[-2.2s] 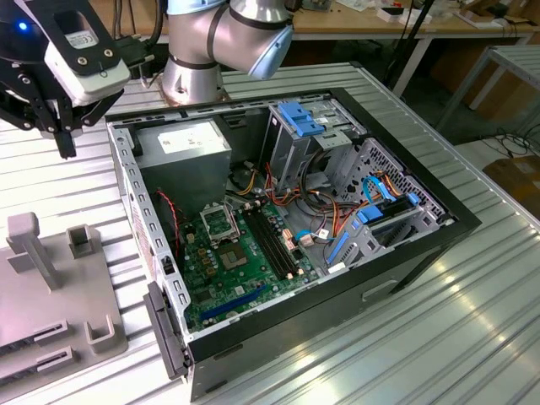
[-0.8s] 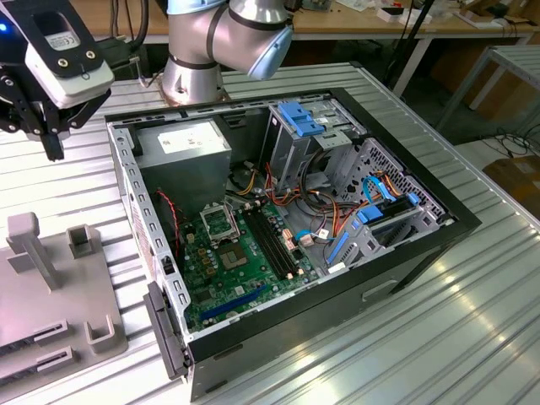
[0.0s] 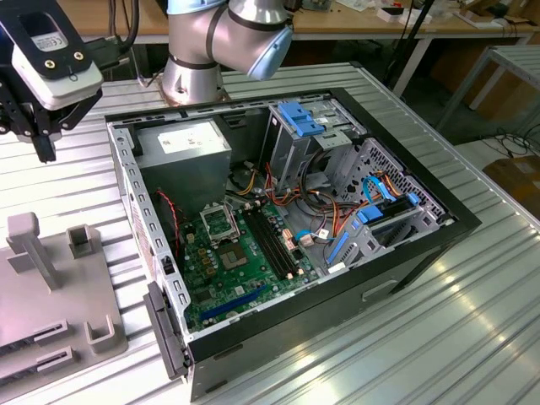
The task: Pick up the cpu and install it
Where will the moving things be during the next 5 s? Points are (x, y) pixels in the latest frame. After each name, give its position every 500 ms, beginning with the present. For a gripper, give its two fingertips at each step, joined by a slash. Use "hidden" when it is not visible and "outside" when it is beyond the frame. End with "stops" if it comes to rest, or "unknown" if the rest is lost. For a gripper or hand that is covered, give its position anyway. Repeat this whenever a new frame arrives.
gripper: (49, 155)/(49, 155) (45, 156)/(44, 156) (40, 157)/(39, 157) (35, 158)/(34, 158) (35, 158)/(34, 158) (32, 158)/(32, 158) (23, 159)/(23, 160) (18, 160)/(17, 161) (17, 161)/(16, 161) (15, 161)/(14, 161) (10, 162)/(10, 162)

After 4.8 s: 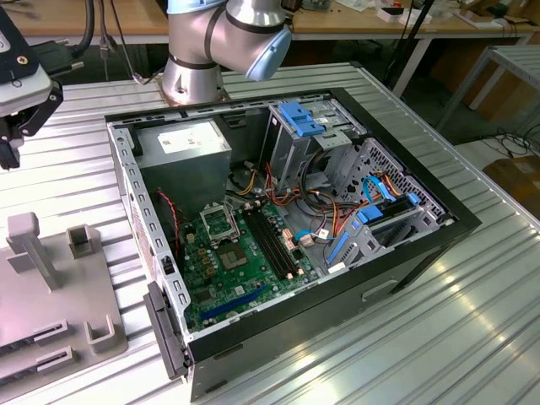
gripper: (12, 161)/(12, 161) (7, 162)/(7, 162) outside outside outside outside outside outside outside outside outside

